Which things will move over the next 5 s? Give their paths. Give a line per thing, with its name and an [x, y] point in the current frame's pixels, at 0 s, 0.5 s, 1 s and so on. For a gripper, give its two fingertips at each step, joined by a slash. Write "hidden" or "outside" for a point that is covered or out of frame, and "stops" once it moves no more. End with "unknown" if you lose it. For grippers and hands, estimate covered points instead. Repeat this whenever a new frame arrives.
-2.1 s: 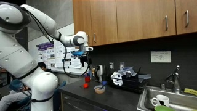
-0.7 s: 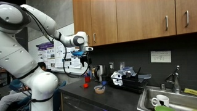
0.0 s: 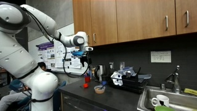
gripper: [89, 68]/[84, 67] [89, 68]/[84, 67] [89, 68]/[84, 67] [89, 68]/[84, 67] [89, 68]/[84, 67] [89, 68]/[84, 67] [89, 68]/[84, 67] [91, 69]/[86, 68] [95, 73]/[90, 72] [99, 79]/[94, 77] [101, 83]/[97, 81]

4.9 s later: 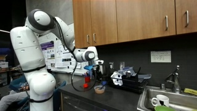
gripper: [101, 82]/[96, 80] [102, 86]/[98, 83] [102, 88]/[99, 86] [103, 89]/[99, 87] [103, 89]/[99, 87] [102, 90]/[99, 87] [101, 92]/[98, 88] [102, 91]/[99, 88] [103, 91]/[99, 87] [103, 88]/[99, 85] [102, 85]/[97, 83]

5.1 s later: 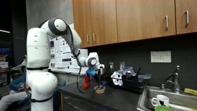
gripper: [102, 84]/[97, 82] [101, 83]/[96, 81] [102, 83]/[97, 81] [104, 84]/[98, 82] [106, 85]/[101, 83] [108, 86]/[103, 84] [110, 87]/[105, 85] [111, 90]/[106, 87] [112, 89]/[106, 87] [113, 91]/[108, 88] [113, 92]/[108, 89]

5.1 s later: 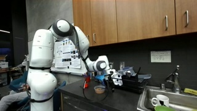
gripper: [113, 92]/[108, 89] [113, 90]/[108, 87] [111, 87]/[107, 84] [111, 87]/[107, 85] [113, 84]/[107, 83] [117, 82]/[110, 82] [120, 83]/[111, 83] [120, 85]/[110, 85] [120, 86]/[110, 85] [120, 86]/[110, 85] [117, 87]/[108, 87]

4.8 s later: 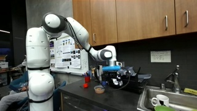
gripper: [119, 86]/[109, 86] [116, 87]/[106, 88] [115, 85]/[106, 87] [113, 83]/[105, 86] [110, 83]/[103, 86] [109, 83]/[103, 86] [108, 83]/[102, 86] [109, 84]/[102, 87] [108, 84]/[102, 88] [108, 86]/[102, 89] [109, 87]/[104, 90]

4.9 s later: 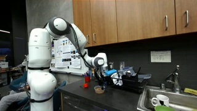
gripper: [108, 87]/[103, 90] [109, 88]/[105, 90] [108, 90]/[107, 91] [109, 89]/[108, 90] [110, 89]/[110, 89] [112, 88]/[111, 88] [113, 85]/[113, 86] [115, 84]/[114, 85] [114, 84]/[113, 84] [113, 82]/[113, 83] [110, 82]/[110, 83]

